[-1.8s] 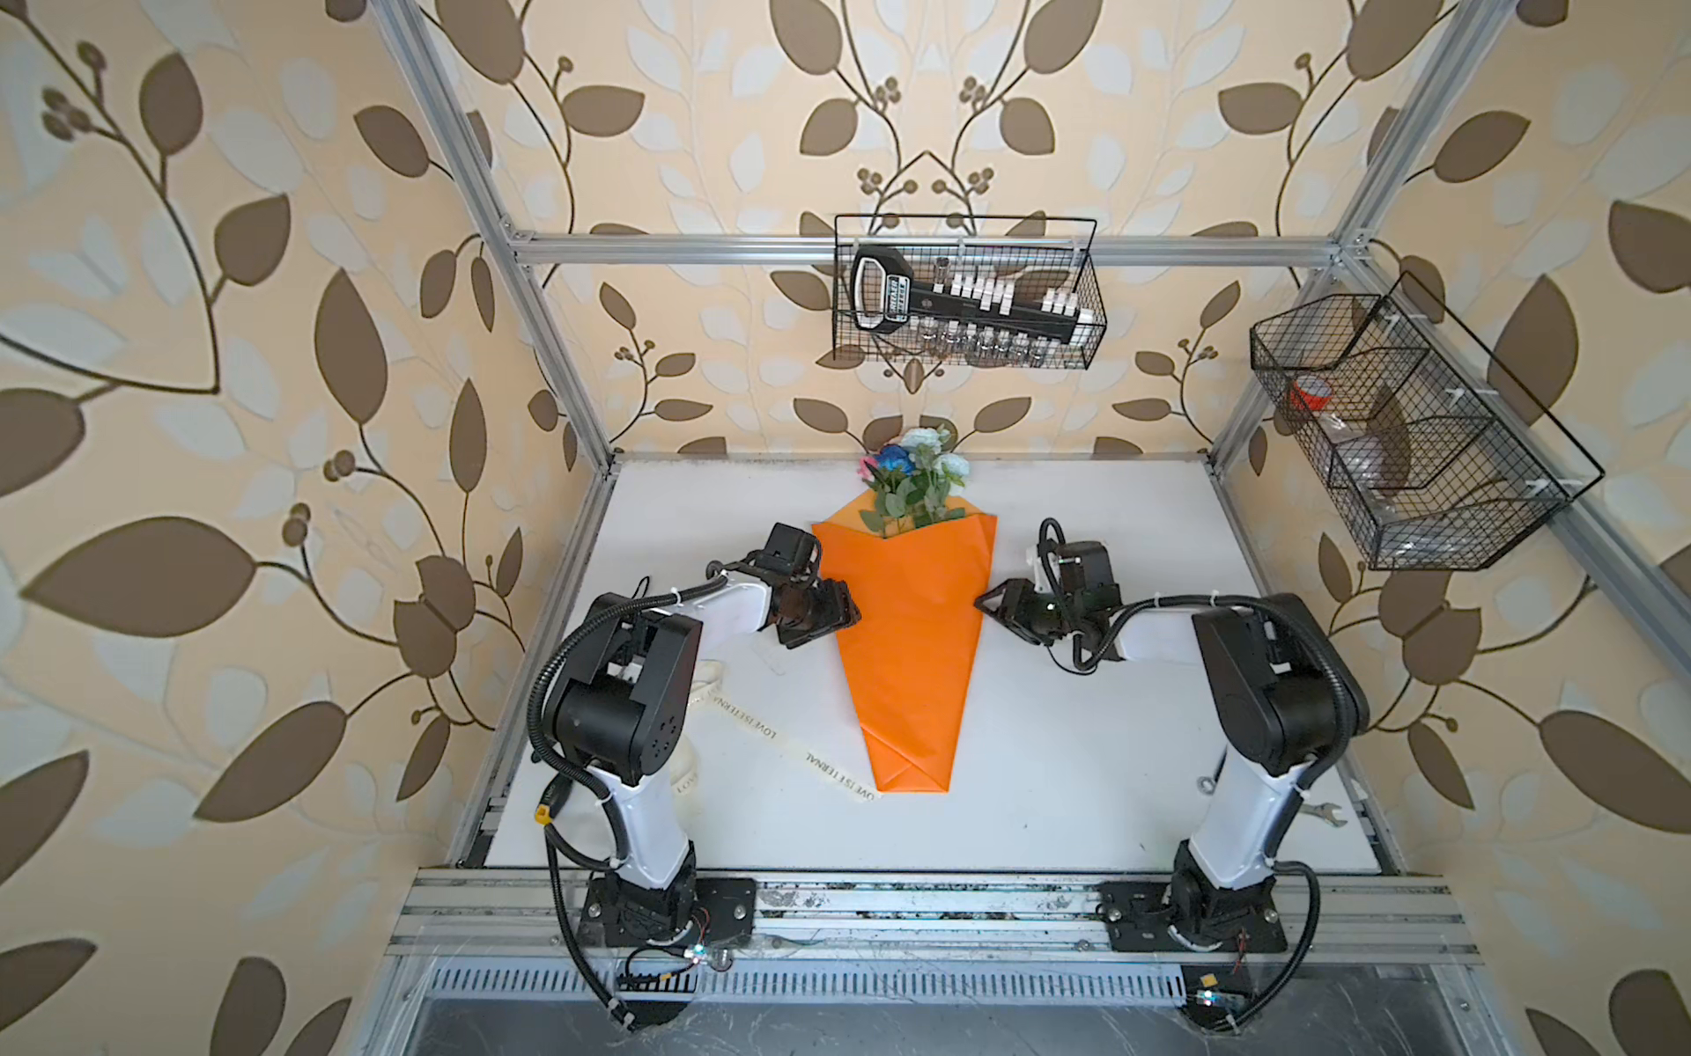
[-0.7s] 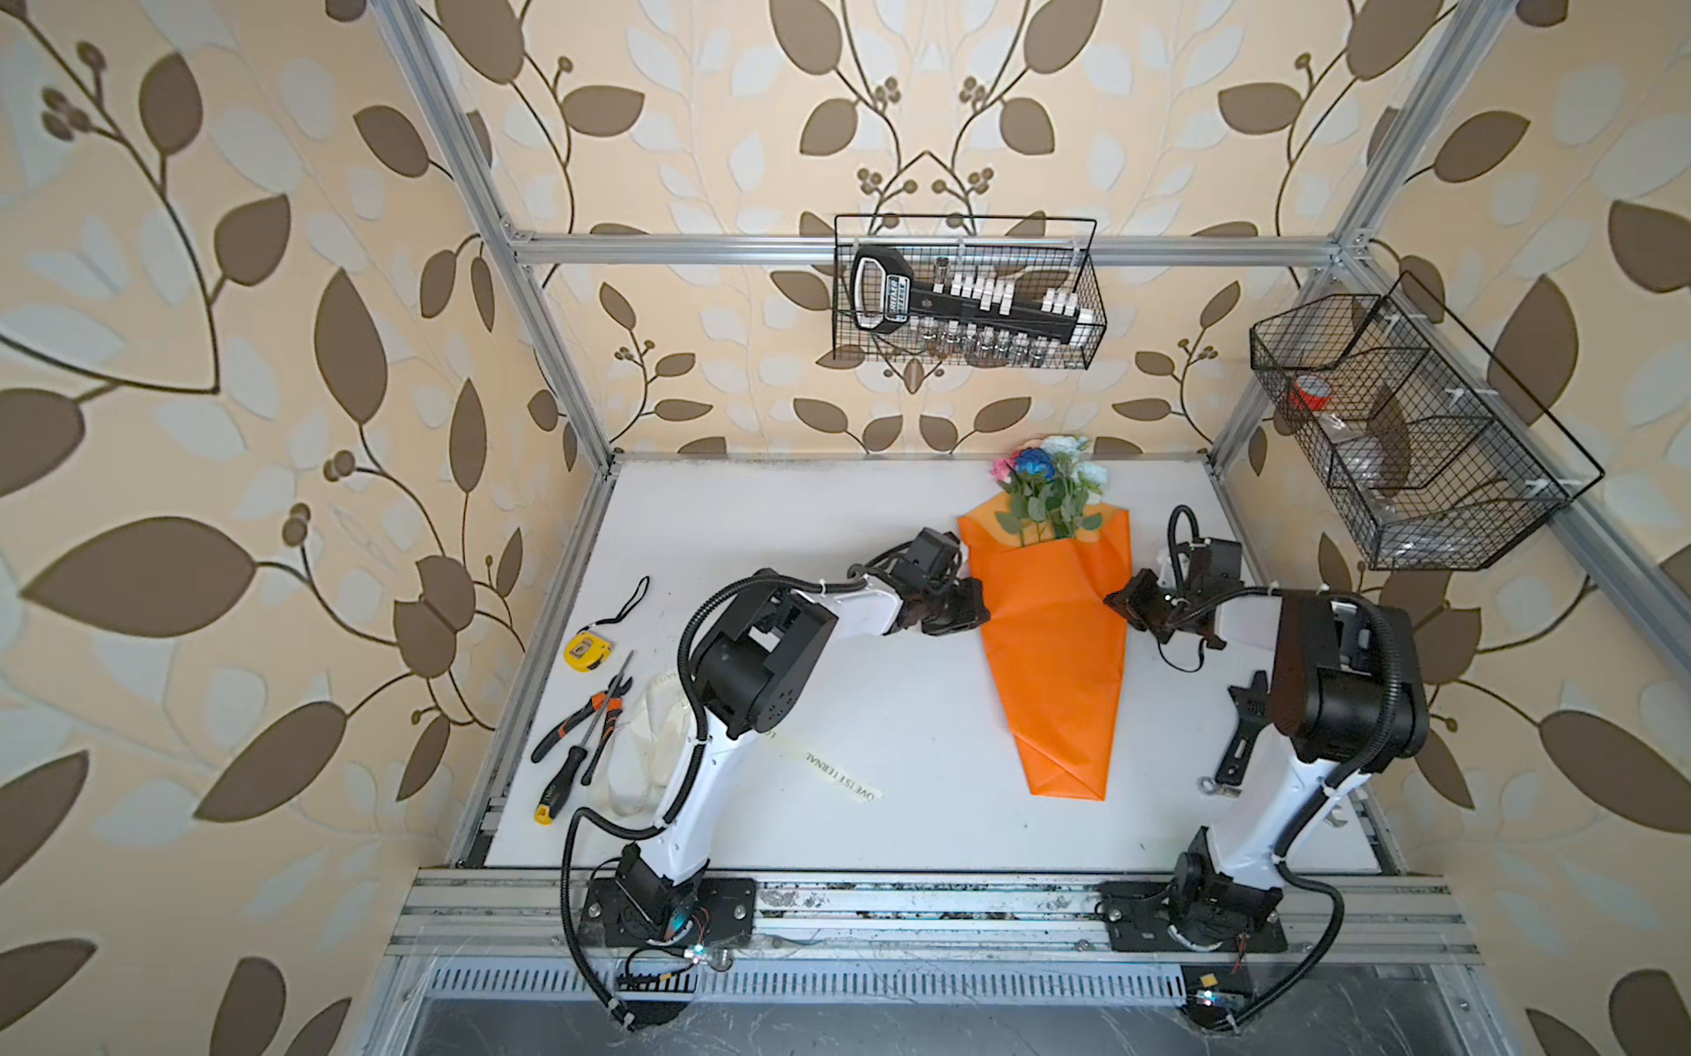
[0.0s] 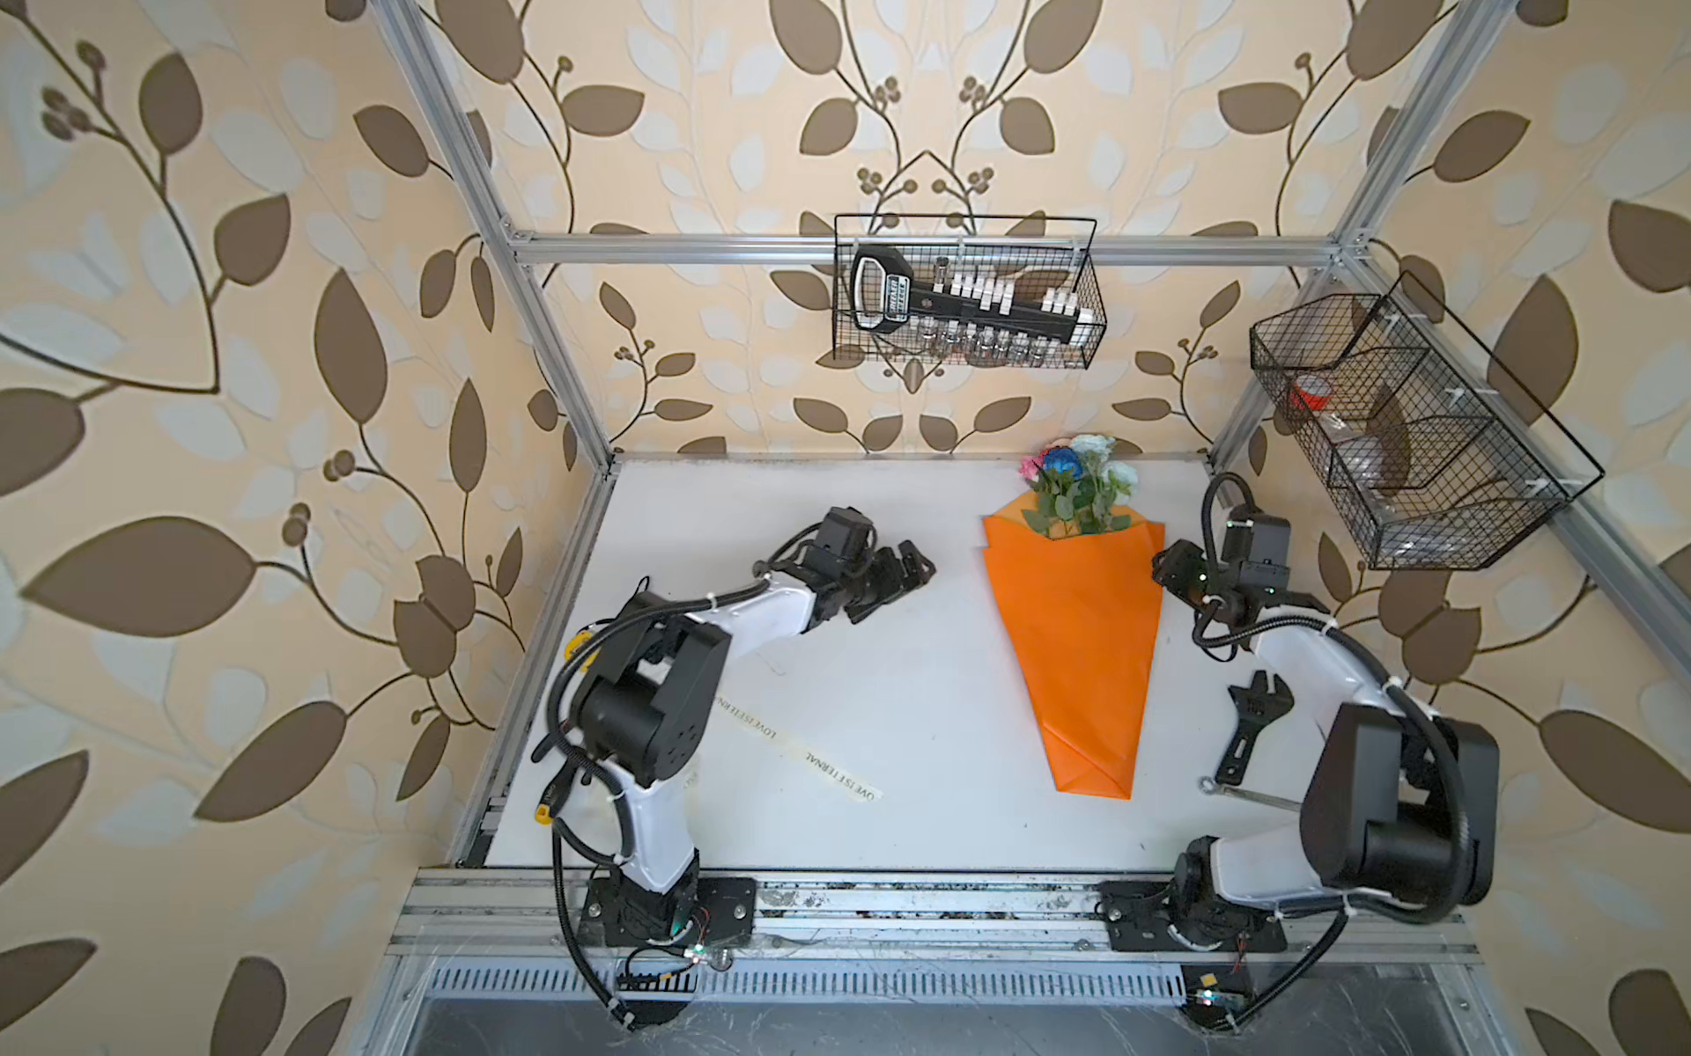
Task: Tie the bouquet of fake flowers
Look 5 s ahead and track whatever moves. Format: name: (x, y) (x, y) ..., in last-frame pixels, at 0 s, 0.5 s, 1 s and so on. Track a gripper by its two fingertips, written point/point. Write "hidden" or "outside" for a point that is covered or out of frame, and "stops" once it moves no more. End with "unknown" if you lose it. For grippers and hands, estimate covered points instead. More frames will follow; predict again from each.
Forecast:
cream ribbon: (698, 734) (698, 734) (701, 730) (714, 715) (736, 702) (795, 699) (852, 697) stops
robot's left gripper: (886, 596)/(932, 569) (698, 637)/(749, 594) (672, 647)/(727, 602) (680, 650)/(734, 606) (698, 693)/(753, 654) (753, 675)/(755, 675) (881, 647)/(902, 644) (723, 707)/(779, 676) (675, 774)/(727, 718) (679, 692)/(680, 691) (605, 582)/(655, 542)
robot's right gripper: (1153, 558)/(1179, 576) (896, 707)/(923, 691) (822, 790)/(845, 761) (854, 727)/(856, 726) (968, 723)/(970, 723) (972, 699)/(973, 698) (989, 672)/(992, 671) (983, 685)/(986, 684) (973, 686)/(980, 684) (981, 670)/(989, 668) (949, 678)/(970, 672)

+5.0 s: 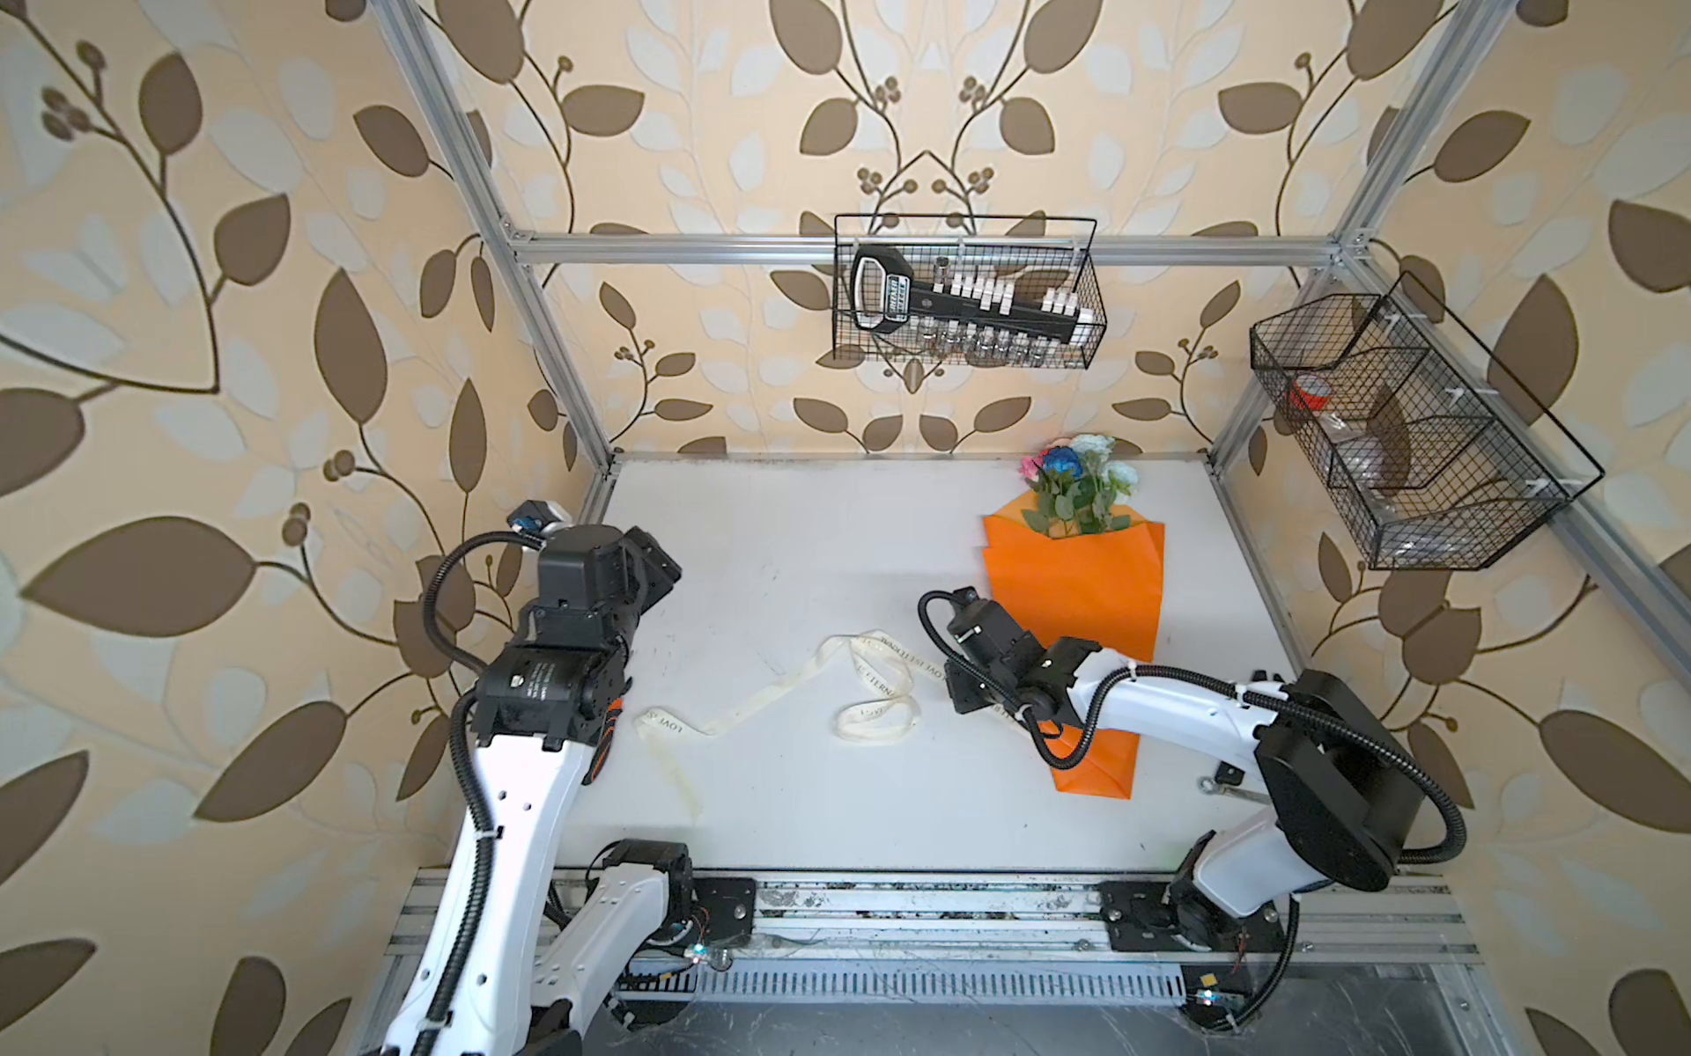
cream ribbon: (851, 689) (851, 689) (848, 685) (841, 683) (820, 691) (801, 702) stops
robot's left gripper: (605, 582)/(655, 541) (657, 744)/(708, 688) (663, 732)/(690, 689) (634, 614)/(634, 612) (574, 541)/(575, 540) (540, 521)/(542, 520) (525, 523)/(527, 521) (559, 519)/(560, 518) (563, 540)/(607, 511) (751, 527)/(807, 495) (943, 597)/(991, 586)
robot's right gripper: (949, 678)/(970, 672) (929, 666)/(990, 648) (937, 653)/(1000, 638) (945, 662)/(998, 647) (880, 670)/(918, 647) (874, 657)/(893, 646) (974, 643)/(975, 643) (1019, 673)/(1020, 673) (995, 687)/(1026, 687) (1068, 627)/(1136, 647) (1132, 613)/(1188, 651)

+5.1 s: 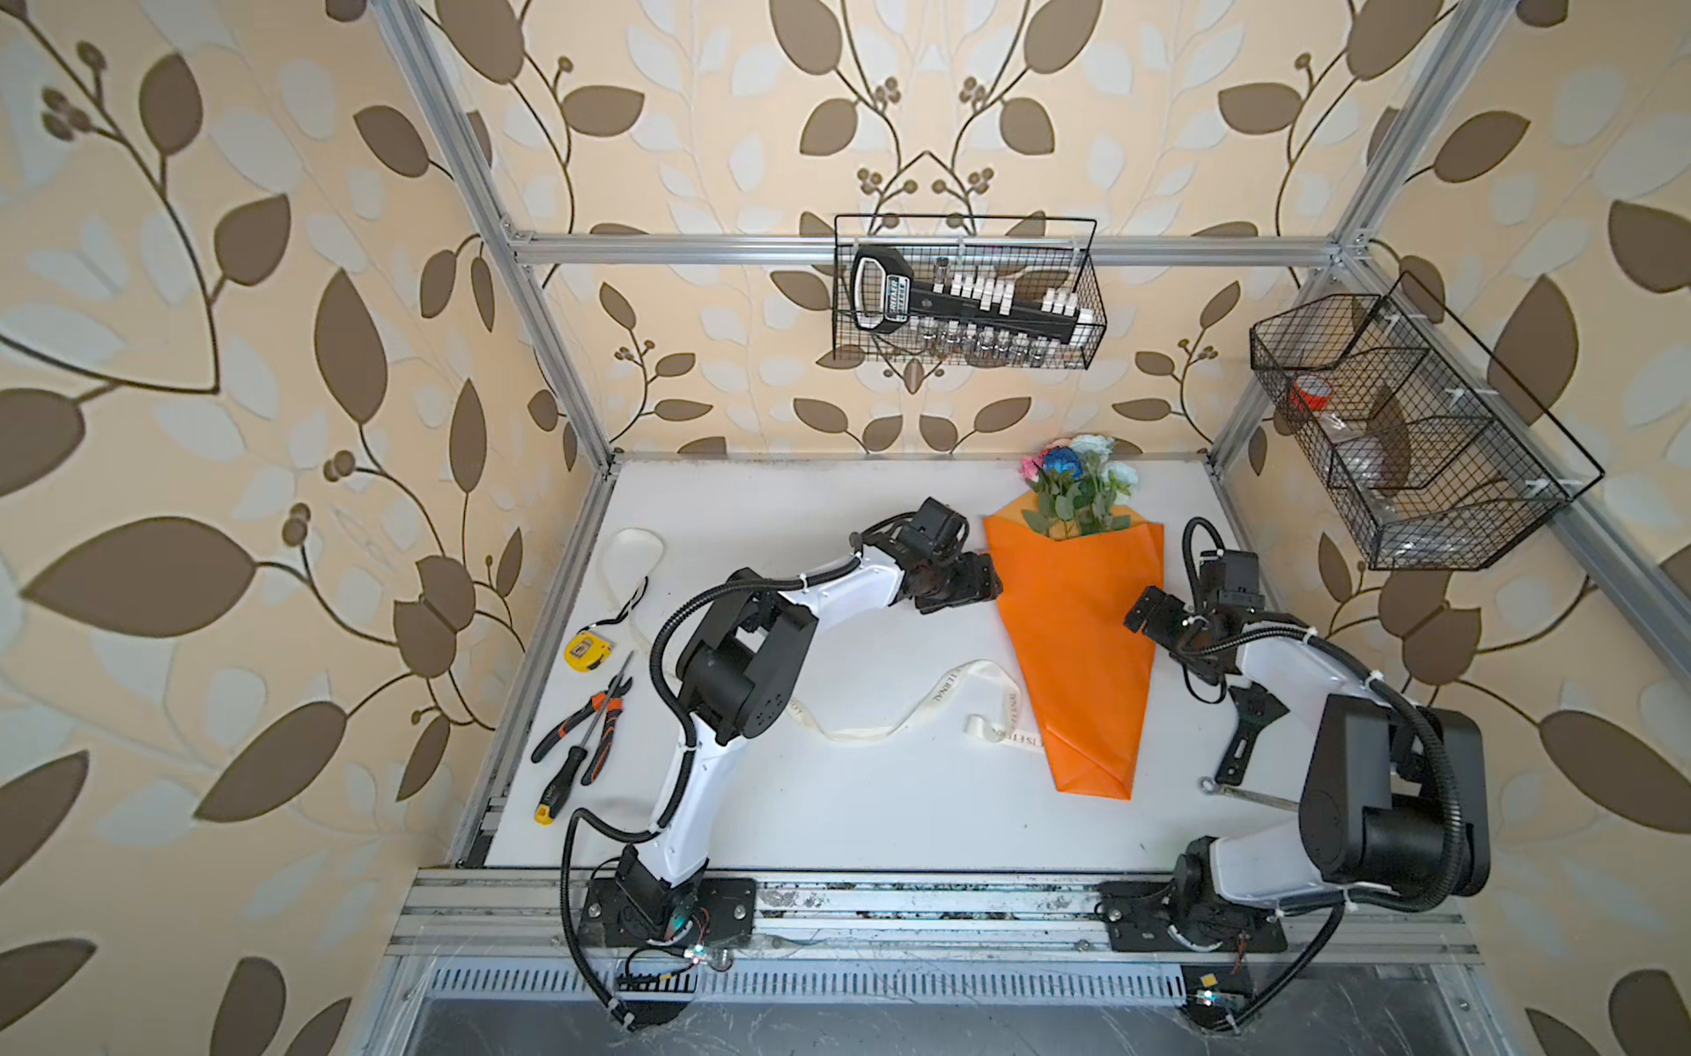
orange-wrapped flower bouquet: (1078, 607) (1078, 607) (1078, 605) (1068, 599) (1070, 601) (1068, 611) (1061, 598) (1049, 583) (981, 617) (875, 713) (899, 678)
robot's left gripper: (956, 596)/(1000, 586) (987, 602)/(1001, 599) (1015, 609)/(1017, 609) (1019, 610)/(1020, 610) (1019, 611)/(1021, 611) (1019, 618)/(1021, 617) (1003, 615)/(1012, 611) (929, 572)/(973, 546) (809, 596)/(866, 568) (737, 666)/(791, 641) (771, 700)/(809, 683)
robot's right gripper: (1129, 616)/(1182, 653) (1101, 615)/(1150, 650) (1048, 618)/(1103, 639) (1018, 622)/(1070, 631) (1017, 627)/(1076, 634) (1014, 647)/(1076, 650) (1030, 634)/(1038, 634) (1068, 623)/(1073, 623) (967, 654)/(972, 653) (878, 755)/(883, 754) (892, 714)/(897, 714)

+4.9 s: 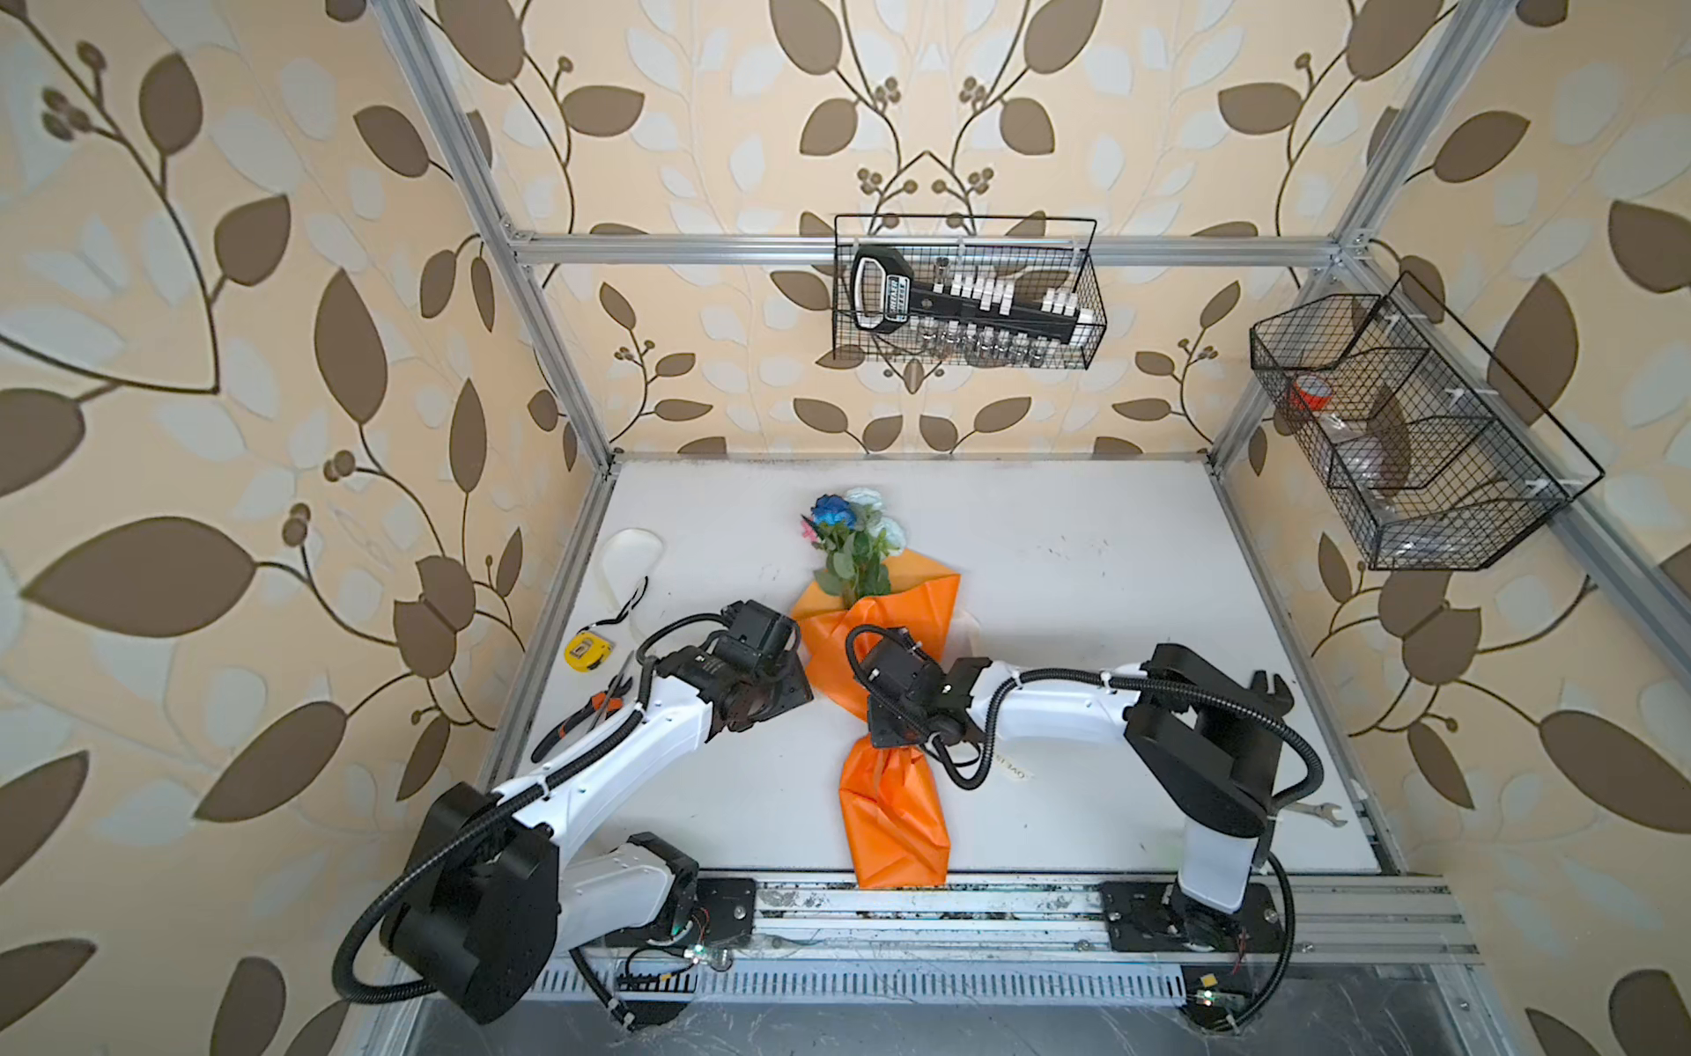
orange-wrapped flower bouquet: (880, 684) (1020, 642) (991, 581) (977, 597) (963, 613) (963, 612) (966, 609) (965, 608) (956, 613) stops
cream ribbon: (790, 694) (859, 618) (856, 602) (859, 602) (861, 602) (865, 606) (869, 611) (872, 615) stops
robot's left gripper: (763, 701)/(802, 683) (806, 680)/(839, 666) (806, 645)/(850, 631) (793, 593)/(825, 581) (743, 642)/(752, 633) (741, 617)/(767, 591) (753, 619)/(787, 589) (727, 625)/(748, 595) (714, 644)/(744, 602) (697, 632)/(740, 582) (662, 642)/(705, 593)
robot's right gripper: (885, 723)/(890, 722) (1009, 680)/(1014, 680) (987, 626)/(991, 626) (965, 640)/(970, 641) (963, 655)/(967, 655) (968, 643)/(973, 643) (965, 640)/(970, 640) (957, 645)/(965, 646) (945, 630)/(993, 632) (984, 640)/(1037, 649) (1014, 700)/(1070, 716)

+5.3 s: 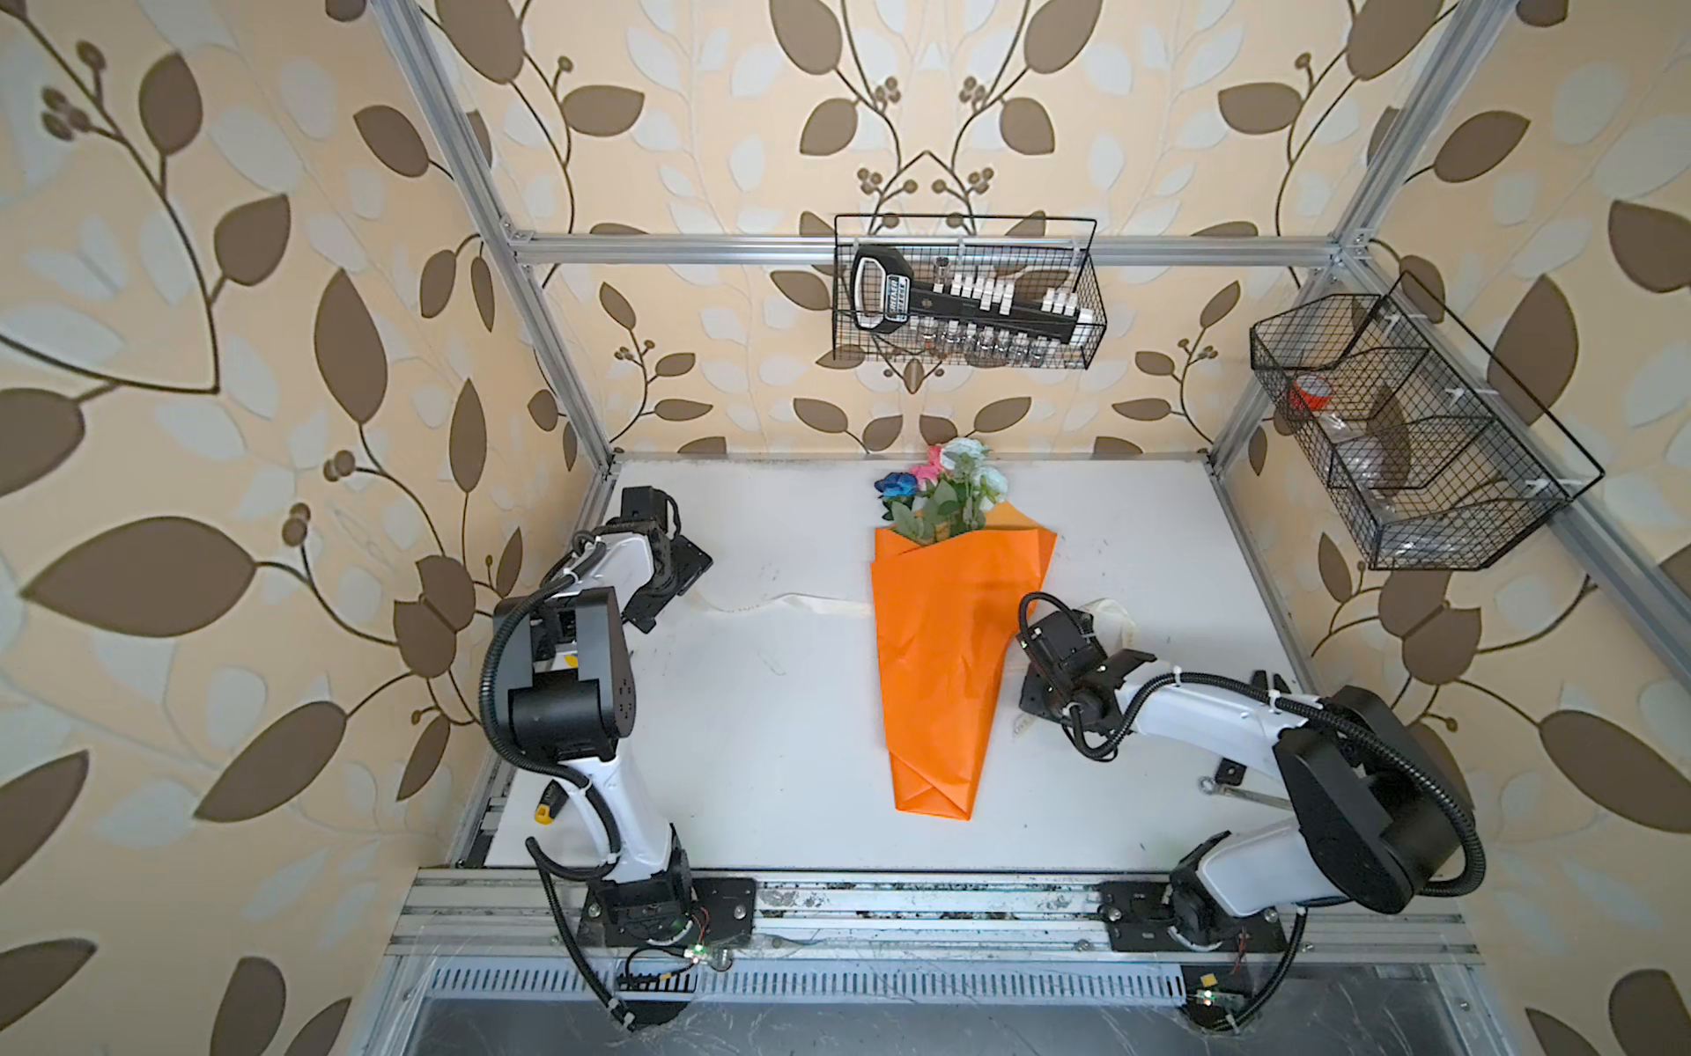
robot's left gripper: (653, 616)/(695, 572) (659, 603)/(695, 569) (638, 577)/(677, 541) (625, 559)/(664, 524) (633, 569)/(662, 539) (658, 539)/(659, 538) (751, 478)/(752, 478) (817, 517)/(818, 517) (904, 573)/(905, 574) (917, 596)/(919, 597) (924, 570)/(925, 571)
robot's right gripper: (1032, 693)/(1061, 703) (1108, 676)/(1110, 677) (1183, 611)/(1184, 612) (1170, 600)/(1172, 601) (1160, 596)/(1161, 596) (1161, 573)/(1163, 573) (1068, 473)/(1069, 473) (895, 427)/(897, 427) (784, 502)/(785, 502) (792, 611)/(820, 605) (805, 561)/(823, 562)

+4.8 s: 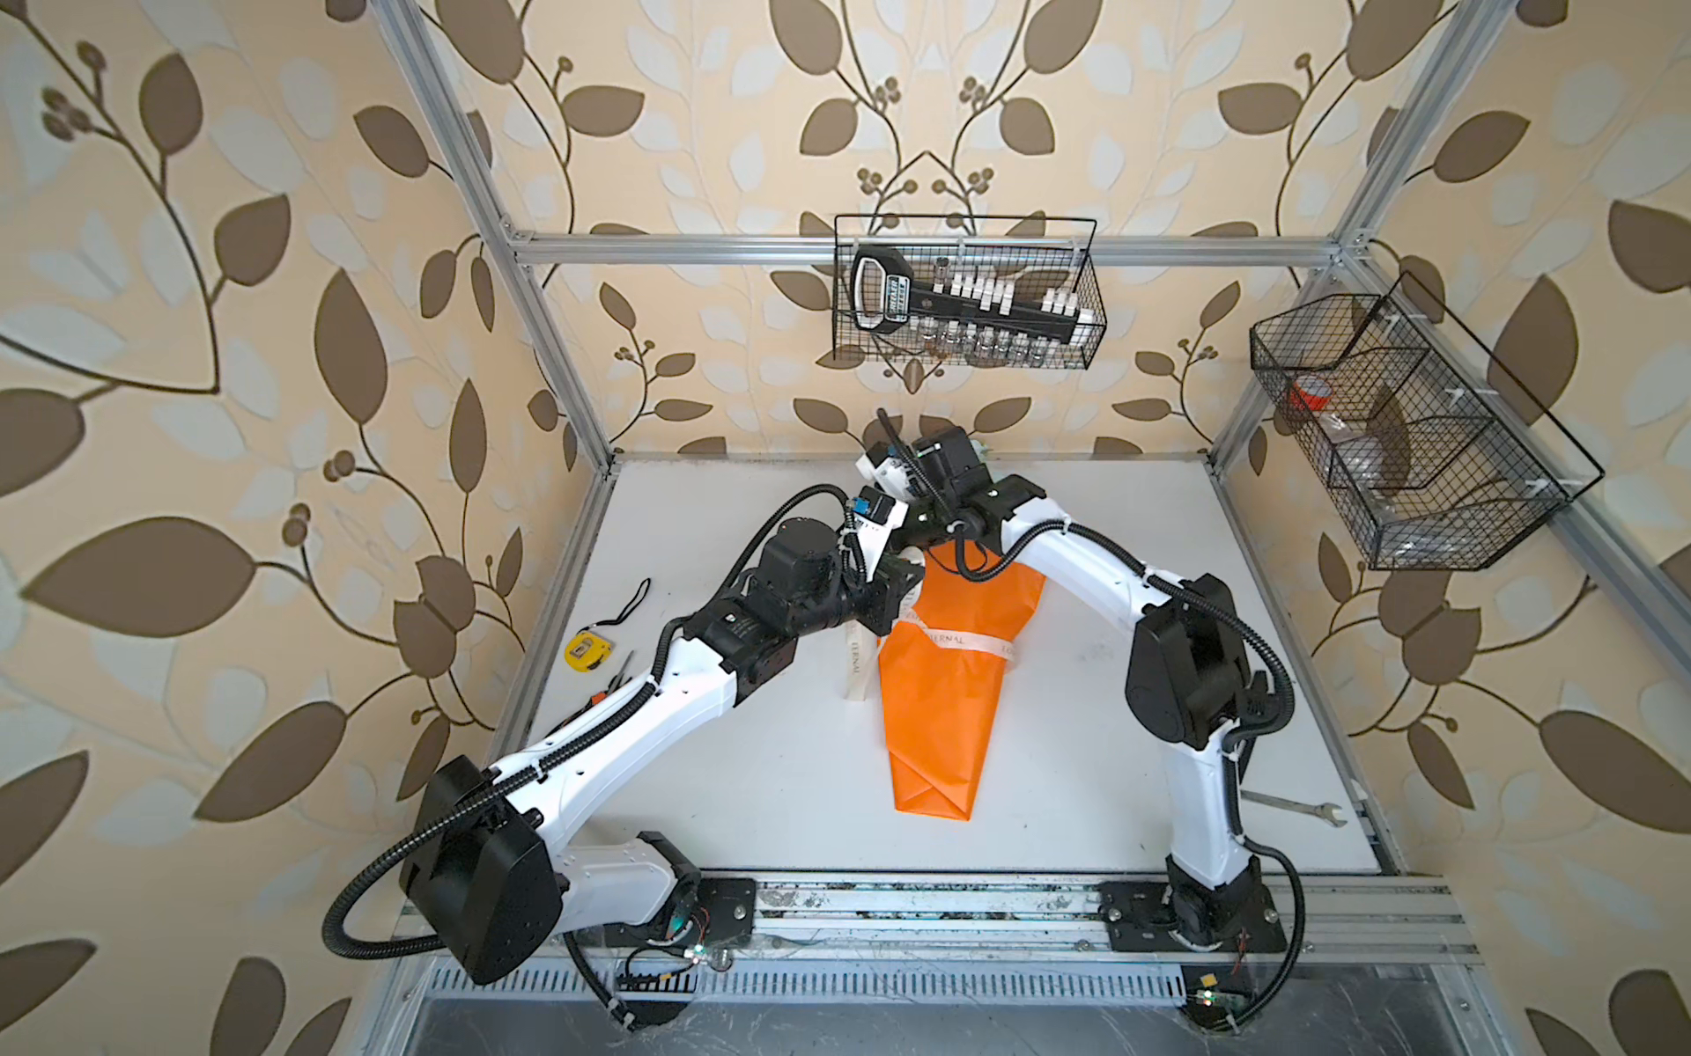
cream ribbon: (906, 634) (896, 647) (893, 647) (868, 636) (853, 628) (851, 628) (851, 629) (851, 631) (851, 633) (883, 644) (893, 673)
robot's left gripper: (922, 571)/(923, 572) (909, 586)/(910, 587) (916, 574)/(917, 575) (846, 450)/(847, 450) (833, 481)/(835, 481) (849, 487)/(851, 486) (853, 490)/(854, 490) (854, 491)/(855, 491) (846, 514)/(848, 514) (811, 547)/(812, 546) (772, 615)/(789, 607)
robot's right gripper: (828, 544)/(856, 544) (766, 602)/(789, 601) (839, 590)/(875, 585) (975, 543)/(1012, 547) (783, 655)/(809, 626) (762, 647)/(783, 609) (753, 647)/(769, 610) (759, 642)/(760, 640) (767, 680)/(767, 678) (883, 653)/(884, 652) (964, 720)/(966, 720)

